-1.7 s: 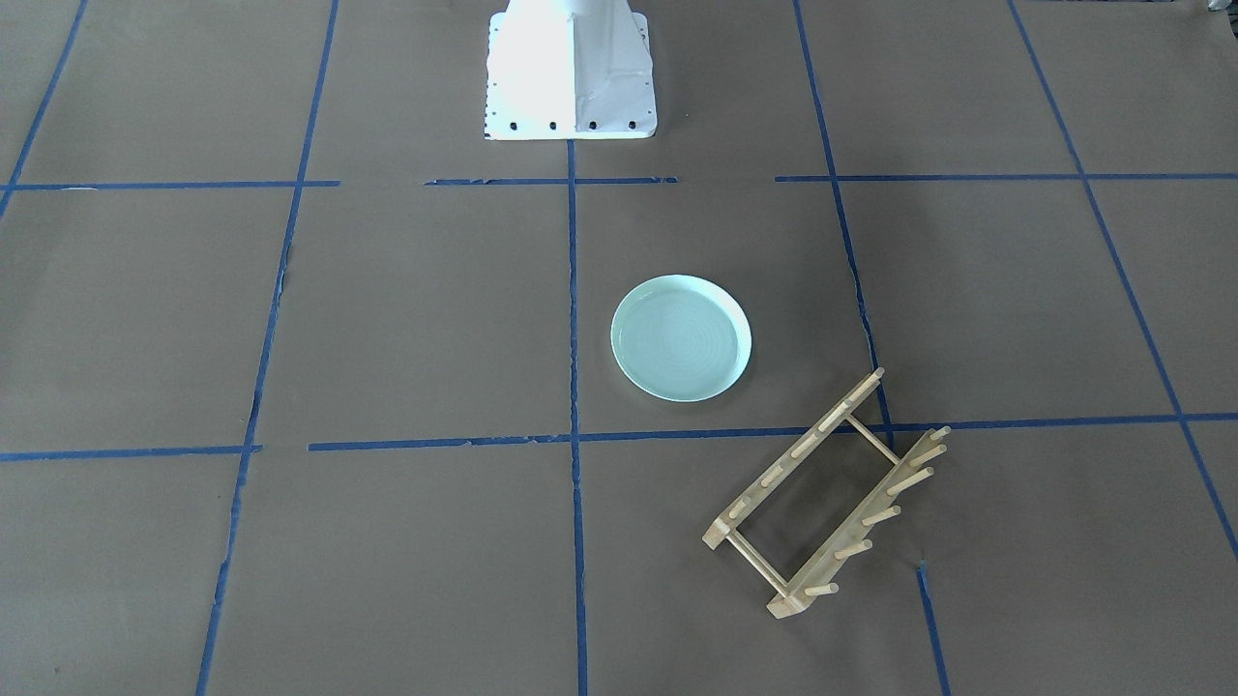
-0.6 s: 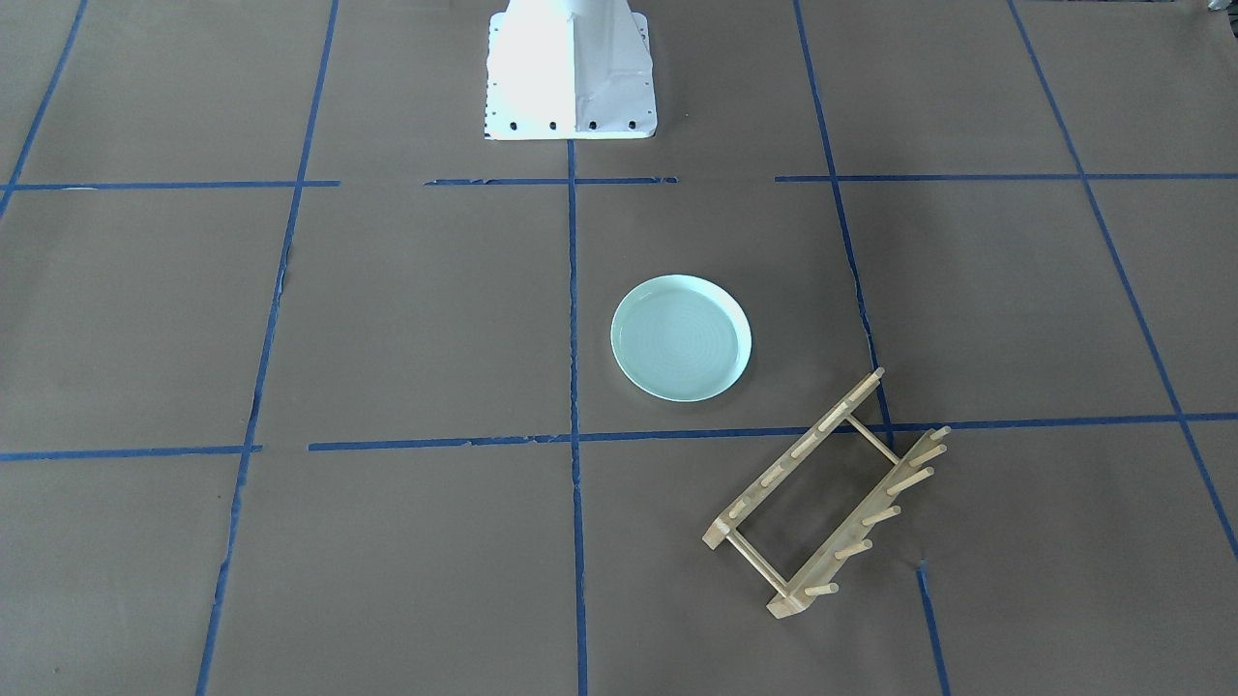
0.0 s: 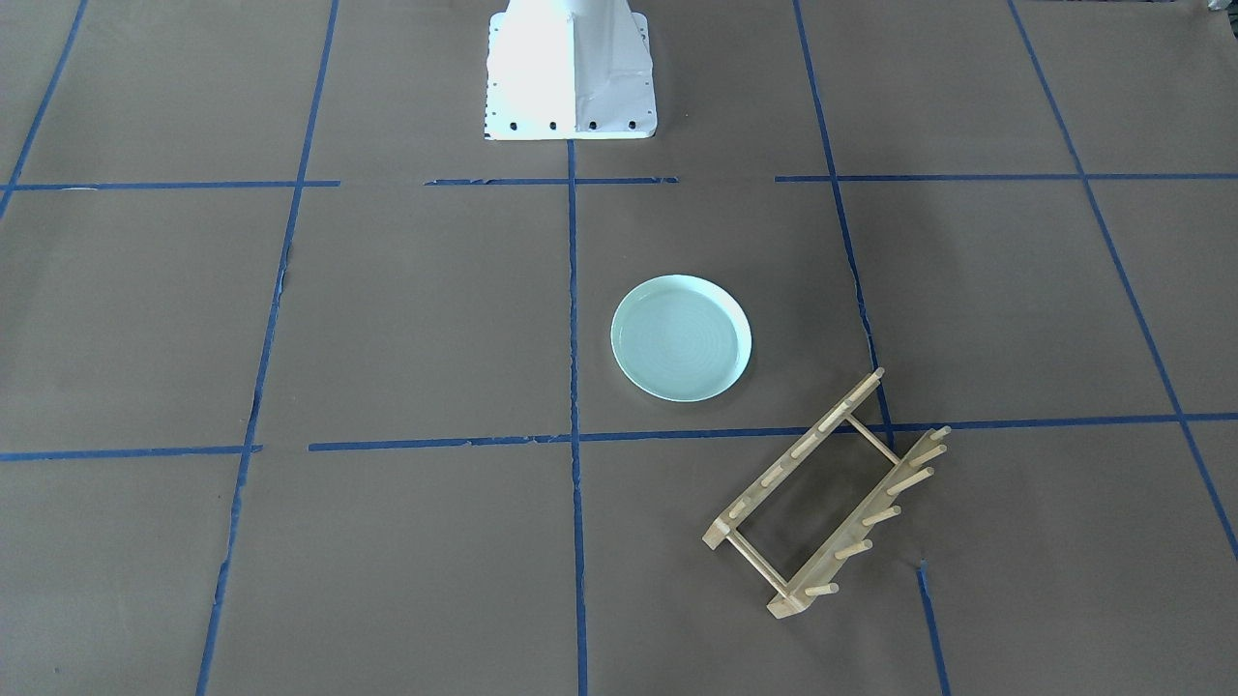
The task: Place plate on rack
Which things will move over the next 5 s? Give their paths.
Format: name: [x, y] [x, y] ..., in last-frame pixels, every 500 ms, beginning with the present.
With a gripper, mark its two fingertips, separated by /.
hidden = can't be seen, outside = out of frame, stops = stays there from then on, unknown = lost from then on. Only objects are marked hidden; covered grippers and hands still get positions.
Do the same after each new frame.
light green plate: [681, 338] [681, 338] [681, 338] [681, 338] [681, 338] [681, 338] [675, 340] [666, 342] [715, 364] [768, 388] [829, 441]
robot's left gripper: outside [1078, 257]/[1012, 247] [808, 280]/[739, 286] [675, 312]/[609, 327] [651, 336]/[593, 347] [640, 342]/[595, 349] [624, 345]/[606, 348] [600, 343]/[597, 343] [630, 344]/[628, 344] [763, 380]/[763, 380] [876, 439]/[877, 439]

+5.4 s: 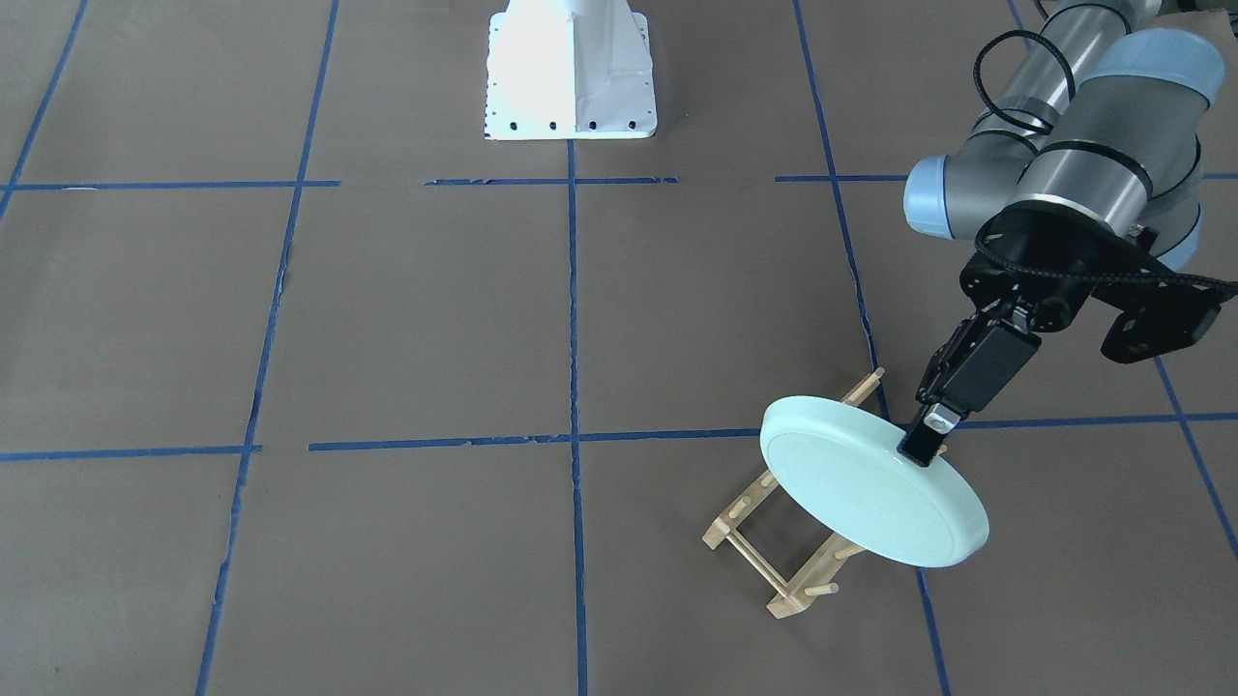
light green plate: [874, 481] [865, 496] [859, 507] [850, 510] [836, 510] [822, 513] [810, 524] stops
robot's left gripper: [908, 463]/[909, 463] [902, 489]/[903, 489] [881, 490]/[882, 490] [866, 499]/[866, 499] [838, 497]/[838, 497] [831, 495]/[831, 495] [832, 495]/[829, 493] [921, 465]/[879, 463] [1138, 404]/[1050, 396] outside outside

